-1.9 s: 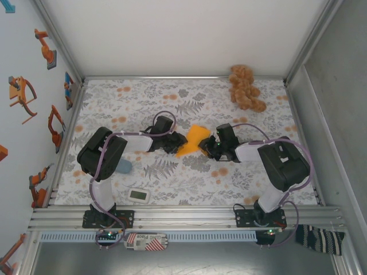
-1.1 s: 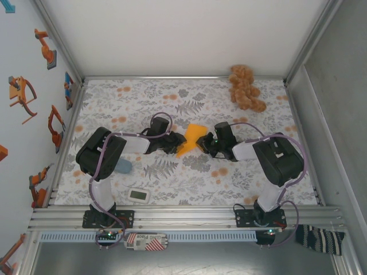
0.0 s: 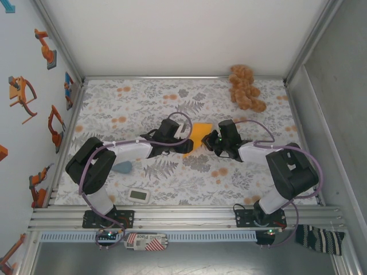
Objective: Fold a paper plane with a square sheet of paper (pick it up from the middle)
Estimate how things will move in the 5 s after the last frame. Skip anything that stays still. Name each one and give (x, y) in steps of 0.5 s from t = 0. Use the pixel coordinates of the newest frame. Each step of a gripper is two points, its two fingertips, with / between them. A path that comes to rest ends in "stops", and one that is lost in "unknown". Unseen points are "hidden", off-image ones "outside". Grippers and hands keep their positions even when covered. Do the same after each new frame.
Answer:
orange paper sheet: (197, 135) (199, 135) (200, 135) (200, 135) (201, 137) (202, 139) (201, 142) stops
robot's left gripper: (182, 143)/(192, 146) (189, 144)/(197, 151) (192, 142)/(198, 148) (193, 144)/(198, 150) (194, 147)/(196, 150) (195, 150)/(196, 151) (195, 151)/(196, 152) (198, 152)/(199, 153) stops
robot's right gripper: (202, 141)/(202, 141) (202, 139)/(202, 139) (202, 139)/(202, 139) (202, 140)/(202, 140) (203, 137)/(206, 144) (213, 130)/(219, 138) (210, 138)/(218, 142) (207, 142)/(215, 146) (204, 141)/(212, 145) (203, 141)/(212, 145) (201, 143)/(210, 146)

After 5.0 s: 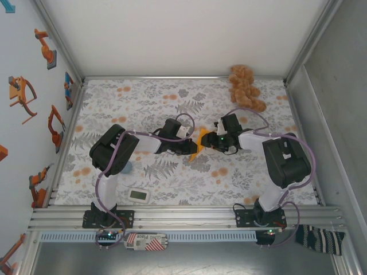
robot's left gripper: (198, 152)/(199, 152) (198, 152)/(200, 152) (197, 152)/(200, 152) (195, 153)/(198, 153) (194, 156)/(197, 156) (193, 156)/(196, 156) (193, 156)/(196, 156) (193, 157)/(195, 157) (193, 157)/(197, 157) (190, 157)/(194, 157) (191, 158)/(192, 158)

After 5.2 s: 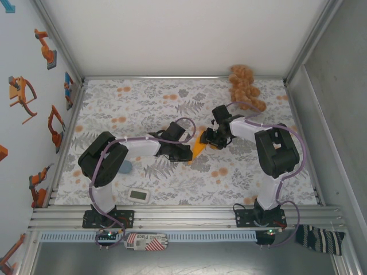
robot's left gripper: (191, 159)/(192, 159) (191, 161)/(193, 161) (191, 161)/(193, 161) (188, 158)/(194, 158) (189, 154)/(195, 154) (188, 155)/(193, 155) (188, 155)/(193, 155) (188, 155)/(193, 155) (192, 142)/(197, 142) (199, 152)/(201, 151) (198, 152)/(201, 151)

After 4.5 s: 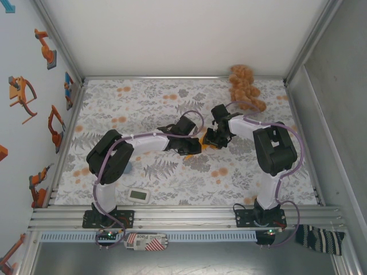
robot's right gripper: (205, 147)/(211, 149) (205, 147)/(211, 149) (205, 147)/(211, 149) (205, 147)/(211, 149) (205, 147)/(211, 149) (204, 147)/(211, 149) (204, 147)/(211, 149) (204, 147)/(211, 150) (205, 143)/(212, 145) (204, 143)/(204, 143) (199, 146)/(199, 146)

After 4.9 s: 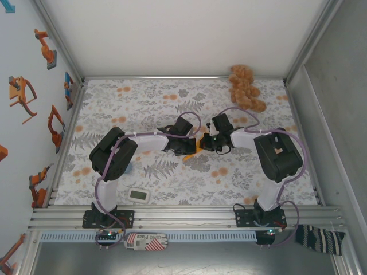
robot's left gripper: (195, 152)/(195, 152) (195, 151)/(195, 151) (197, 151)/(198, 150) (196, 148)/(196, 148) (195, 149)/(196, 149) (193, 155)/(193, 155) (193, 151)/(193, 151) (194, 150)/(194, 150) (192, 153)/(193, 153) (192, 155)/(192, 155) (191, 158)/(191, 158)

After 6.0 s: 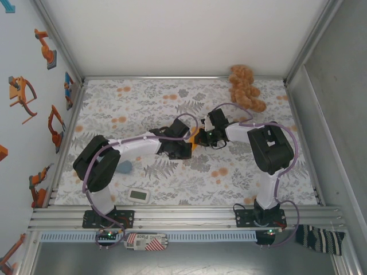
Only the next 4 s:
robot's left gripper: (189, 156)/(190, 156) (190, 153)/(190, 153) (188, 161)/(188, 161) (184, 159)/(185, 159) (190, 152)/(190, 152) (189, 153)/(190, 153) (190, 153)/(190, 153) (195, 144)/(195, 144) (194, 143)/(195, 143)

